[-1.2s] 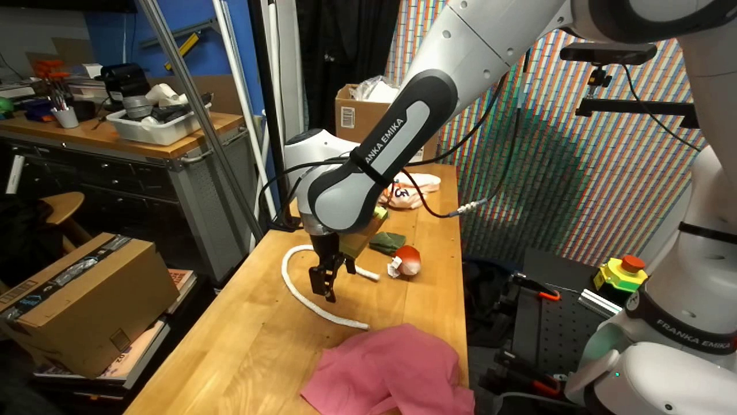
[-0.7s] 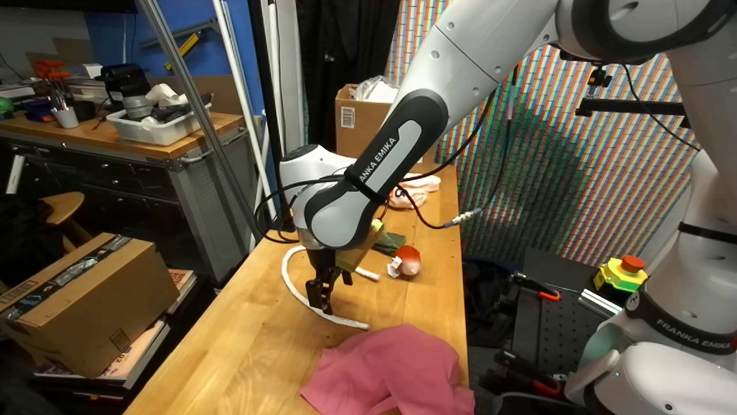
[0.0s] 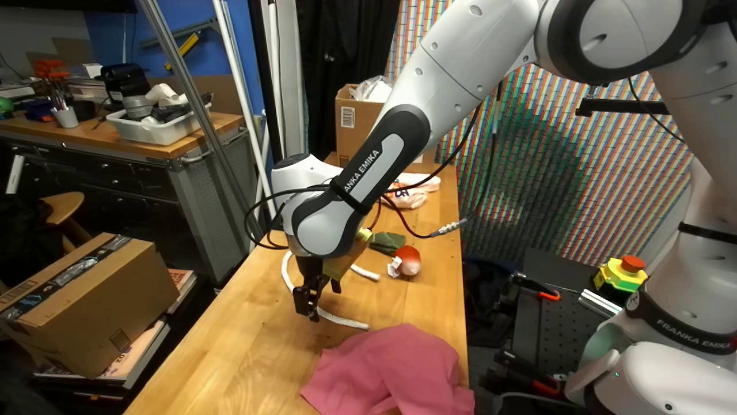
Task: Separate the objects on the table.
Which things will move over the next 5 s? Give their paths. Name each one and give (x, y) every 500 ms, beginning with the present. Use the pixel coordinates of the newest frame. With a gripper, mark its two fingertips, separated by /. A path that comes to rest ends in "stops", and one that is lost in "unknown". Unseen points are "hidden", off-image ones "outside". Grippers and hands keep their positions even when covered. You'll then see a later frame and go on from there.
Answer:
white rope: (324, 285) (324, 285) (324, 285) (324, 285) (324, 285) (324, 283) (321, 275) (309, 255) stops
gripper: (337, 291)/(317, 318) (338, 300)/(319, 327) (338, 302)/(319, 329) (339, 302)/(320, 329) (336, 307)/(321, 330) (335, 314)/(331, 320) (328, 300)/(328, 301) (303, 268)/(302, 269) (296, 267)/(295, 268) (301, 262)/(297, 268) (308, 254)/(296, 278)

